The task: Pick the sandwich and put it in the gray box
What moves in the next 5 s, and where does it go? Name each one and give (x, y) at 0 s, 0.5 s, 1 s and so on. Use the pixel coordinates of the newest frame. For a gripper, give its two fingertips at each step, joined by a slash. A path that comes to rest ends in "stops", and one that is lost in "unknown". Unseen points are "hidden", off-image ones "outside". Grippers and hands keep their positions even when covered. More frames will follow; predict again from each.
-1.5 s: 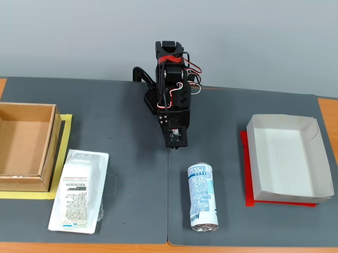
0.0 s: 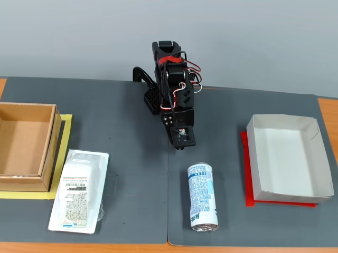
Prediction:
gripper: (178, 151)/(178, 151) (182, 152)/(182, 152) (167, 164)/(167, 164) (134, 173)/(134, 173) (116, 173)/(116, 173) (96, 164)/(96, 164) (84, 169)/(84, 169) (84, 167)/(67, 164) (92, 170)/(59, 166) (95, 175)/(63, 173) (96, 180)/(65, 180)

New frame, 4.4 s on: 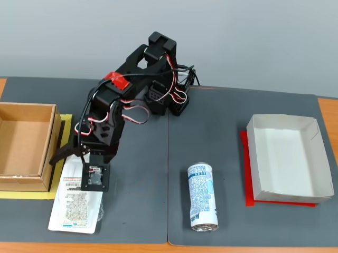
white wrapped sandwich: (79, 192) (79, 192) (77, 192) (77, 192) (77, 192) (104, 194) (138, 196) (188, 192) (286, 162) (309, 153) (313, 156)
gripper: (95, 174)/(62, 172) (98, 178)/(66, 177) (91, 184)/(60, 183) (87, 184)/(80, 183) (88, 182)/(83, 181) (96, 183)/(91, 183) (120, 180)/(115, 180) (193, 169)/(189, 169) (282, 134)/(279, 136) (313, 130)/(311, 133) (324, 134)/(323, 137)

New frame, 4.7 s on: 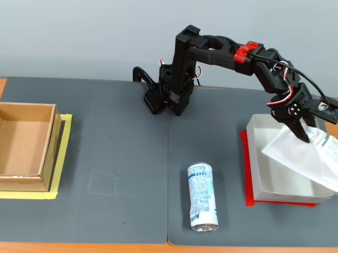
white wrapped sandwich: (309, 157) (315, 155) (315, 155) (309, 160) (303, 165) (298, 168) stops
gripper: (315, 136)/(313, 139) (324, 136)/(323, 139) (323, 136)/(322, 139) (320, 136)/(312, 158) (320, 137)/(315, 150) (311, 145)/(311, 145) (221, 151)/(221, 151) (179, 142)/(179, 142) (174, 150)/(174, 150) (170, 154)/(170, 154) (169, 154)/(169, 154)

